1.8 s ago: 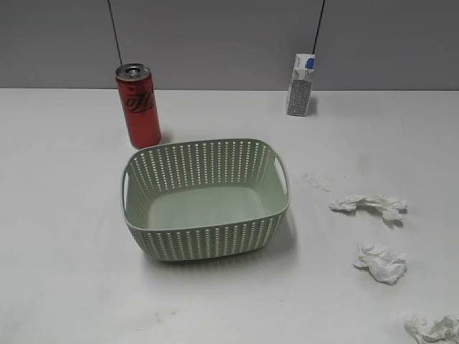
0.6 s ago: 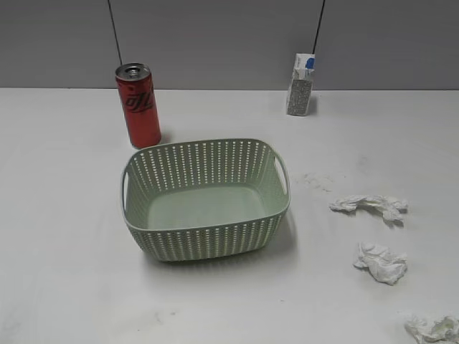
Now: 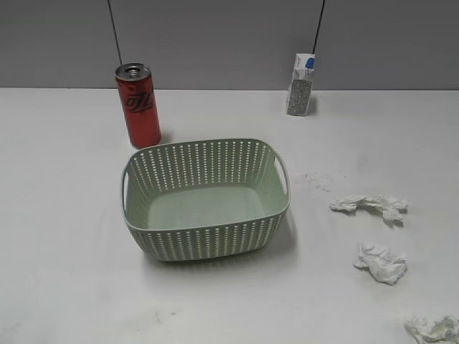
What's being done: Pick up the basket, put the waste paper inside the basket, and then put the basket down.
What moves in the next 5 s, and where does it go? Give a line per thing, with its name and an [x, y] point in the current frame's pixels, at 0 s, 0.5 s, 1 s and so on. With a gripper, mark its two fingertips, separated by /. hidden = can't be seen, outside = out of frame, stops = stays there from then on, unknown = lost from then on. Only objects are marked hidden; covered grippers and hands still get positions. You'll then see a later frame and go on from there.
green perforated plastic basket: [205, 199] [205, 199] [205, 199] [205, 200] [204, 218] [195, 175] [209, 160] [212, 159] [211, 159] [209, 161] [208, 162]
long twisted white tissue: [369, 206] [369, 206] [369, 206] [369, 206] [369, 206] [369, 206] [369, 206] [367, 205] [361, 192] [312, 136] [260, 135]
robot's left gripper: outside [7, 141]/[50, 144] [128, 176]/[164, 179] [130, 206]/[163, 210] [144, 213]/[145, 213] [126, 170]/[126, 170] [144, 156]/[144, 156] [145, 152]/[145, 152] [145, 152]/[145, 152] [142, 154]/[142, 154] [142, 155]/[142, 155]
robot's right gripper: outside outside outside outside outside outside [411, 190]/[456, 187] [369, 203]/[405, 201] [379, 202]/[387, 201] [376, 152]/[377, 152] [260, 105]/[264, 103]

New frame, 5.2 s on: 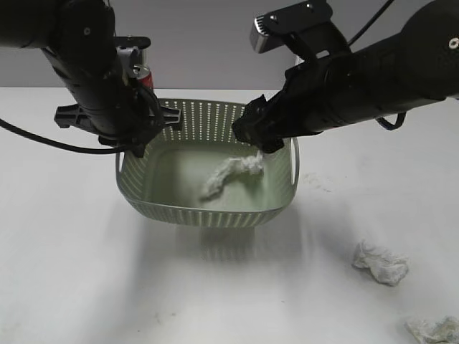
long twisted white tissue: [232, 173] [229, 204] [229, 206] [229, 205] [229, 205] [229, 204] [228, 205] [227, 207] stops
crumpled white tissue: [381, 263] [381, 263] [380, 264] [381, 265] [348, 188] [280, 135] [251, 166] [248, 184] [247, 189] stops
crumpled white tissue: [434, 331] [434, 331] [434, 331] [434, 331] [434, 331] [434, 331] [434, 331] [434, 331] [434, 331] [426, 328] [417, 317]
robot's right gripper: [239, 131]/[274, 115] [322, 149]/[361, 137] [370, 255]/[406, 239] [365, 278]/[391, 267] [361, 217]/[362, 216] [261, 107]/[264, 106] [234, 147]/[271, 133] [390, 194]/[432, 178] [440, 331]/outside [414, 341]/outside [415, 335]/[435, 331]

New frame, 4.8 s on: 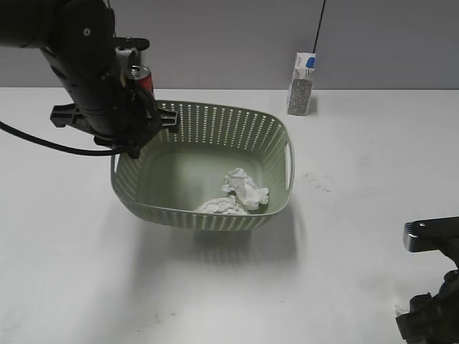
green perforated plastic basket: [203, 165] [203, 165] [203, 165] [204, 166] [214, 166] [230, 179] [232, 183] stops
long twisted white tissue: [224, 208] [224, 208] [224, 208] [225, 209] [237, 206] [250, 211] [254, 211] stops
crumpled white tissue: [245, 189] [245, 189] [245, 189] [246, 191] [258, 191] [266, 200] stops
crumpled white tissue: [418, 326] [413, 299] [296, 95] [227, 153] [232, 171] [243, 185] [246, 188] stops
robot's left gripper: [138, 156]/[138, 156] [137, 156]/[137, 156] [137, 156]/[137, 156] [138, 157]/[138, 157] [146, 161]/[146, 161] [165, 176]/[165, 176] [154, 171]/[188, 175] [114, 147]/[158, 153] [8, 122]/[53, 125] outside outside
robot's right gripper: [409, 337]/[443, 331] [416, 315]/[419, 315] [290, 115]/[292, 114] [223, 147]/[261, 136] [351, 114]/[390, 105] outside outside outside outside stops

